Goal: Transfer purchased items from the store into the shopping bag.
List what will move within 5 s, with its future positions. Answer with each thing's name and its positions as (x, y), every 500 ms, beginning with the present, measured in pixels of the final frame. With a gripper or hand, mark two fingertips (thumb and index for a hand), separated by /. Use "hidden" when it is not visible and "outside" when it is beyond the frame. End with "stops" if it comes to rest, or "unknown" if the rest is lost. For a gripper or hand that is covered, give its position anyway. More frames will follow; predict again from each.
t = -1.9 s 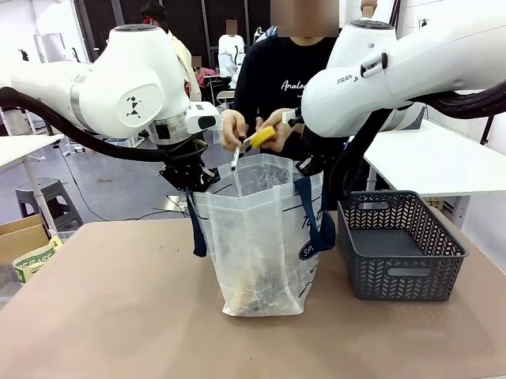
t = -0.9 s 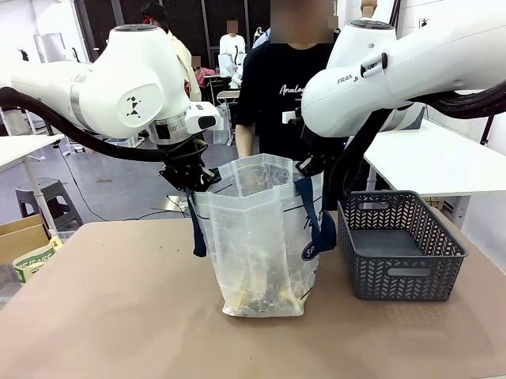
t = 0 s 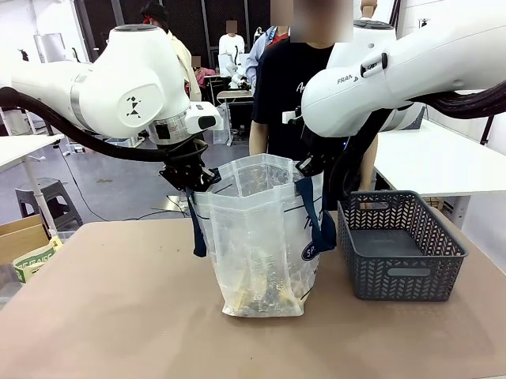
dark gray plastic basket: (400, 246) (400, 246) (405, 224) (419, 186) (434, 172) (450, 158) (459, 149) stops
small yellow item: (286, 296) (286, 296) (286, 296) (285, 296) (283, 297) (281, 297) (279, 297) (278, 295) (277, 293) (278, 291) (279, 289)
hand on the left: (262, 177)/(258, 189) (256, 180)/(251, 192) (250, 184)/(245, 196) (254, 188)/(250, 200) (271, 188)/(267, 199) (287, 187)/(284, 198) (298, 190)/(296, 201) (300, 197)/(302, 207) (302, 204)/(307, 213) (309, 208)/(315, 216) (315, 209)/(322, 216)
hand on the right: (360, 201)/(364, 211) (364, 193)/(371, 203) (371, 179)/(375, 188) (379, 154)/(383, 164) (396, 148)/(398, 160) (414, 141)/(413, 157) (425, 137)/(421, 155) outside outside outside outside
robot's left gripper: (199, 204)/(198, 204) (199, 204)/(198, 204) (199, 204)/(198, 204) (199, 204)/(198, 204) (198, 204)/(198, 204) (197, 201)/(197, 201) (204, 199)/(204, 199) (223, 192)/(223, 192) (229, 193)/(229, 193) (235, 193)/(234, 193) (239, 192)/(239, 192)
robot's right gripper: (311, 188)/(311, 189) (311, 188)/(311, 189) (311, 188)/(311, 189) (311, 188)/(311, 189) (304, 186)/(304, 186) (304, 185)/(303, 185) (299, 185)/(298, 184) (283, 183)/(283, 182) (278, 183)/(277, 183) (276, 184)/(275, 184) (267, 182)/(266, 182)

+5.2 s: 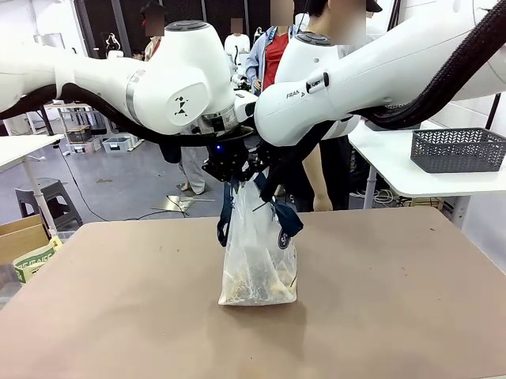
dark gray plastic basket: (392, 118) (392, 119) (403, 132) (417, 131) (423, 131) stops
hand on the left: (315, 209)/(323, 216) (311, 209)/(319, 216) (309, 208)/(315, 215) (308, 208)/(314, 214) (308, 208)/(314, 214) (304, 208)/(310, 215) (302, 208)/(307, 215) (295, 206)/(297, 213) (287, 203)/(285, 211) (286, 199)/(285, 208) (290, 199)/(290, 207)
hand on the right: outside outside (379, 127)/(380, 133) (396, 127)/(398, 132) (375, 131)/(380, 135) outside outside outside outside outside outside
robot's left gripper: (241, 192)/(241, 192) (247, 189)/(241, 189) (260, 184)/(237, 185) (268, 179)/(233, 182) (268, 185)/(233, 187) (270, 193)/(235, 194) (272, 187)/(237, 189) (278, 183)/(243, 185) (280, 181)/(246, 185) (281, 182)/(248, 186) (280, 192)/(247, 195)

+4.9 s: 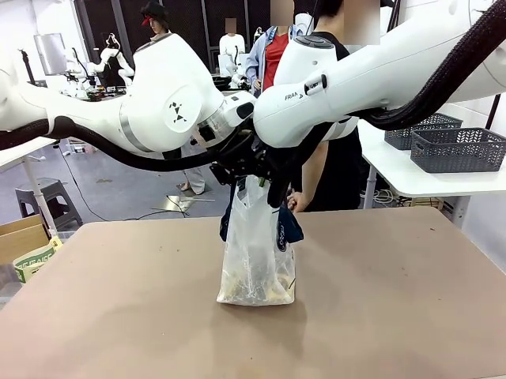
robot's left gripper: (280, 190)/(247, 193) (278, 198)/(245, 201) (278, 195)/(245, 198) (279, 182)/(247, 184) (281, 180)/(249, 182) (280, 193)/(248, 195) (277, 196)/(247, 198) (271, 195)/(256, 196) (262, 192)/(260, 192) (257, 190)/(256, 191) (257, 191)/(255, 191)

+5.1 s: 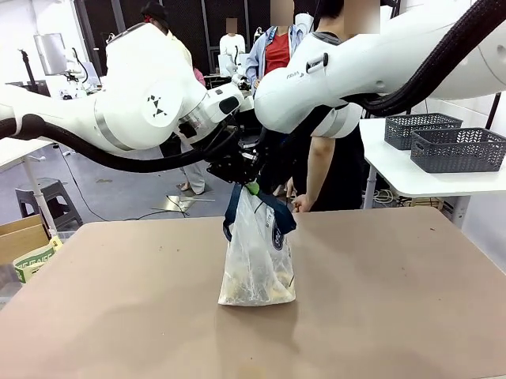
translucent shopping bag with blue handles: (258, 235) (258, 235) (259, 235) (259, 235) (259, 235) (259, 235) (244, 234) (202, 224) (149, 209) (119, 202) (117, 206)
small yellow item: (278, 290) (278, 290) (278, 290) (278, 290) (278, 290) (278, 290) (262, 290) (218, 282) (174, 262) (147, 252) (146, 255)
robot's left gripper: (257, 191)/(255, 191) (257, 191)/(256, 191) (257, 191)/(256, 191) (257, 191)/(256, 191) (257, 191)/(256, 191) (257, 191)/(256, 191) (243, 188)/(242, 188) (193, 169)/(192, 169) (136, 150)/(135, 150) (105, 145)/(104, 144) (103, 153)/(102, 152)
robot's right gripper: (259, 180)/(254, 179) (273, 168)/(250, 161) (301, 157)/(270, 145) (338, 161)/(315, 160) (346, 158)/(327, 162) stops

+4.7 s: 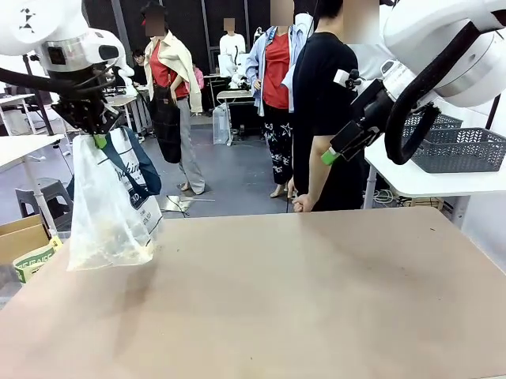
translucent shopping bag with blue handles: (113, 201) (119, 209) (108, 214) (86, 216) (76, 220) (74, 225) (71, 231) stops
small yellow item: (142, 251) (149, 257) (139, 260) (117, 261) (108, 264) (106, 269) (105, 273) (104, 276) stops
robot's left gripper: (101, 146)/(99, 145) (104, 155)/(103, 155) (94, 152)/(93, 152) (66, 162)/(64, 162) (54, 176)/(53, 176) (46, 188)/(45, 188) (45, 190)/(44, 190) (46, 190)/(43, 190) (55, 192)/(33, 187) (58, 189)/(20, 181) (55, 181)/(16, 173)

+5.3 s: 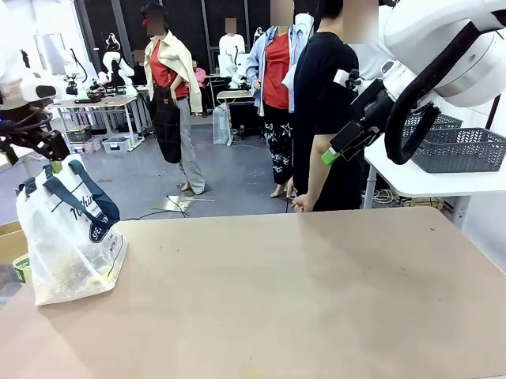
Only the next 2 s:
robot's left gripper: (57, 172)/(18, 164) (94, 146)/(65, 142) (134, 146)/(117, 140) (138, 159)/(132, 150) (137, 160)/(131, 151)

